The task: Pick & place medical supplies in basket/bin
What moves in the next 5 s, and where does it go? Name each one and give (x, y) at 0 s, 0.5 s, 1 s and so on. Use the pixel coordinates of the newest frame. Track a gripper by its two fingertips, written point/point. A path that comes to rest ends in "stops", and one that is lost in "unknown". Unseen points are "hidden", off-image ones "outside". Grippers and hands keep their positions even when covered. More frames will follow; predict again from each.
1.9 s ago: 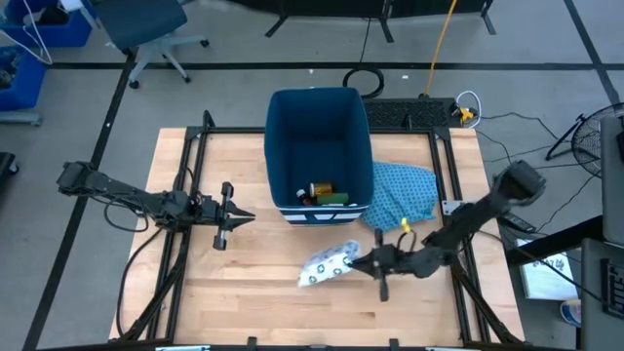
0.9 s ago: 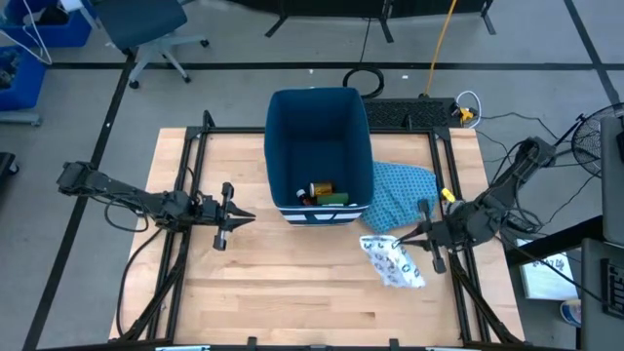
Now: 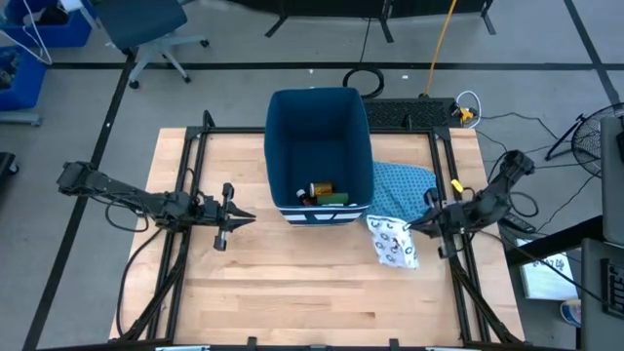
white patterned packet: (393, 241) (394, 225) (363, 187) (329, 162) (303, 152) (303, 161) (316, 161) (325, 160) stops
robot's left gripper: (256, 217)/(255, 220) (256, 216)/(255, 219) (256, 216)/(255, 219) (256, 216)/(255, 219) (256, 217)/(256, 220) (256, 217)/(256, 220) (256, 217)/(256, 220) (256, 216)/(256, 219) (249, 211)/(249, 211) (241, 205)/(241, 205) (238, 206)/(238, 206)
robot's right gripper: (409, 223)/(409, 223) (418, 209)/(418, 209) (380, 158)/(380, 158) (323, 125)/(323, 125) (307, 129)/(307, 129) (304, 144)/(304, 143) (323, 115)/(327, 107) (387, 157)/(387, 156) (402, 189)/(402, 189) (402, 197)/(402, 197) (398, 205)/(398, 205)

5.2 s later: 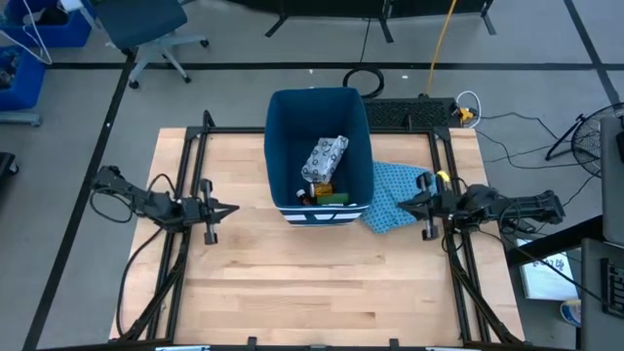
robot's left gripper: (238, 208)/(238, 208) (241, 210)/(241, 210) (241, 210)/(241, 210) (247, 211)/(247, 211) (251, 214)/(251, 214) (251, 209)/(251, 209) (244, 209)/(244, 209) stops

